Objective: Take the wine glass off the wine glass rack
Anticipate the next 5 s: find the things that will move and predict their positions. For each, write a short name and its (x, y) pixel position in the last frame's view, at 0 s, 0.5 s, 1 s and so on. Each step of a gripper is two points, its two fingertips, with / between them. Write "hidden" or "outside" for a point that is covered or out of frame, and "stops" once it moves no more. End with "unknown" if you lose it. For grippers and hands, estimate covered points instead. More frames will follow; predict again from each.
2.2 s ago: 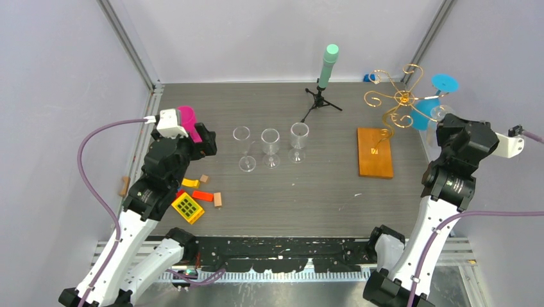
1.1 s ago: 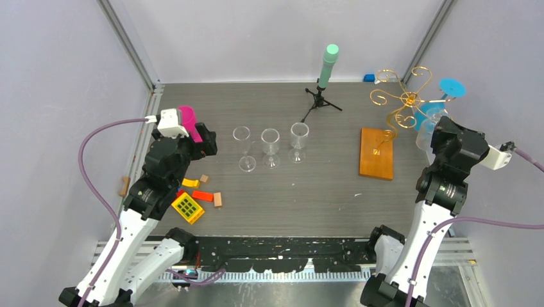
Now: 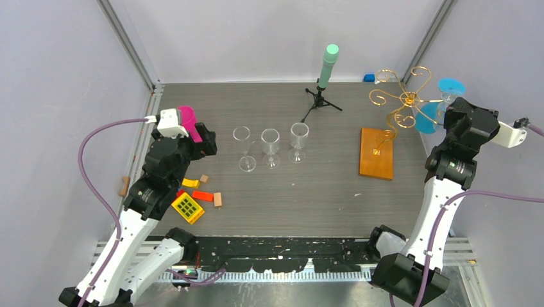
clear wine glass: (445, 111) (459, 119) (477, 118) (457, 83) (426, 55) (367, 53) (302, 65) (287, 68) (274, 71) (268, 73) (257, 81)
robot's left gripper: (185, 135)/(213, 132) (185, 135)/(213, 132) (187, 135)/(214, 131) (190, 132)/(218, 130) (209, 130)/(234, 130) (233, 120)/(253, 120) (243, 102)/(255, 97) (259, 82)/(250, 68) (267, 82)/(252, 68) (253, 70)/(252, 69) (242, 74)/(242, 73)
robot's right gripper: (461, 100)/(461, 101) (474, 113)/(474, 114) (497, 108)/(497, 109) (494, 75)/(494, 77) (459, 42)/(459, 43) (370, 37)/(370, 38) (319, 50)/(318, 51) (309, 53)/(309, 54) (292, 58)/(291, 59) (290, 59)/(289, 60) (289, 66)/(285, 79)

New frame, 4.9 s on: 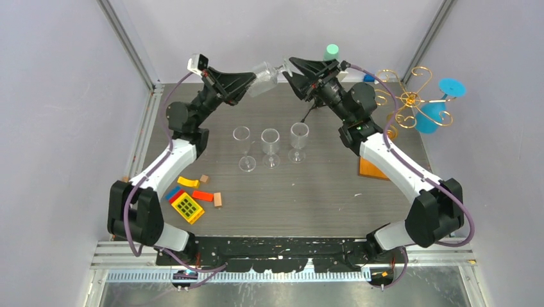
clear wine glass: (266, 77) (233, 89) (210, 125) (212, 142) (212, 150) stops
robot's left gripper: (253, 73)/(252, 73) (230, 83)/(230, 82) (214, 119)/(216, 118) (223, 141)/(224, 140) (216, 146)/(222, 145) (205, 134)/(227, 132) (202, 127)/(228, 125) (209, 130)/(233, 128) (214, 129)/(238, 127) (214, 124)/(238, 121) (214, 123)/(237, 118)
robot's right gripper: (290, 60)/(283, 71) (291, 73)/(293, 86) (299, 85)/(306, 95) (333, 70)/(343, 79) (354, 75)/(367, 84) (376, 69)/(394, 82) (400, 58)/(423, 76) (465, 76)/(478, 101) (458, 98)/(467, 123) (454, 91)/(463, 114) (451, 89)/(459, 109)

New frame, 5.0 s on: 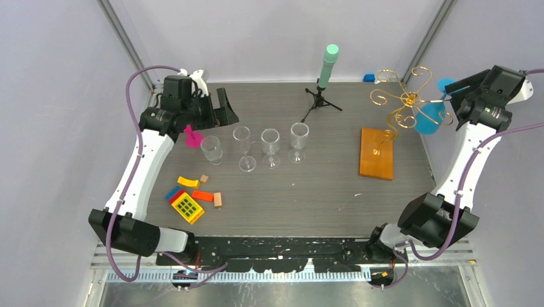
blue plastic wine glass: (436, 107) (435, 106) (436, 107) (438, 108) (456, 108) (456, 109) (458, 113) (446, 114) (437, 100) (441, 78) (442, 46)
robot's right gripper: (451, 89)/(458, 109) (451, 86)/(459, 104) (453, 87)/(458, 97) (456, 88)/(460, 93) (461, 84)/(461, 84) (462, 86)/(462, 86) (467, 89)/(467, 89) (458, 90)/(458, 90) (455, 78)/(455, 78) (457, 61)/(457, 61) (459, 33)/(459, 33)

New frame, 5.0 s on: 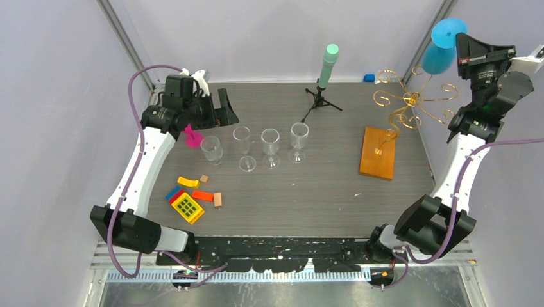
blue plastic wine glass: (443, 48) (427, 18) (340, 29) (299, 48) (278, 56) (268, 61) (256, 61) (210, 58) (182, 93) (176, 112) (170, 129)
robot's left gripper: (214, 123)/(237, 119) (222, 118)/(244, 114) (244, 97)/(256, 89) (253, 72)/(247, 59) (250, 66)/(243, 58) (250, 67)/(245, 62) (246, 65)/(246, 65) (210, 57)/(210, 57) (190, 96)/(191, 96) (181, 110)/(182, 110) (171, 127)/(172, 127)
robot's right gripper: (459, 36)/(459, 36) (458, 9)/(458, 9) (378, 16)/(378, 16) (324, 36)/(324, 36) (312, 36)/(312, 36) (303, 40)/(303, 40) (298, 40)/(287, 51) (291, 51)/(286, 66) (295, 68)/(300, 81) (299, 78)/(306, 89) (299, 81)/(308, 91)

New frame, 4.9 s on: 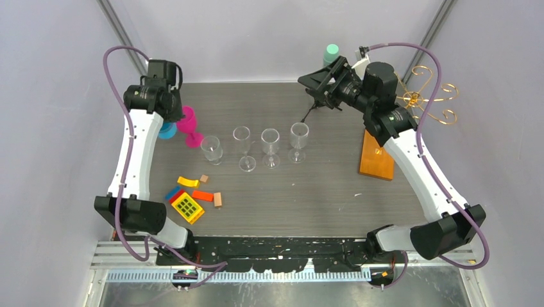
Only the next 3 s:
blue plastic wine glass: (168, 125) (175, 140) (183, 156) stops
robot's left gripper: (173, 120)/(174, 119) (182, 140)/(183, 140) (190, 149)/(193, 148) (184, 146)/(197, 144) (162, 122)/(192, 114) (153, 143)/(185, 138) (138, 168)/(169, 158)
robot's right gripper: (299, 80)/(307, 91) (300, 83)/(308, 93) (303, 84)/(311, 94) (303, 86)/(312, 96) (307, 94)/(323, 105) (367, 101)/(392, 110) (414, 123)/(441, 138)

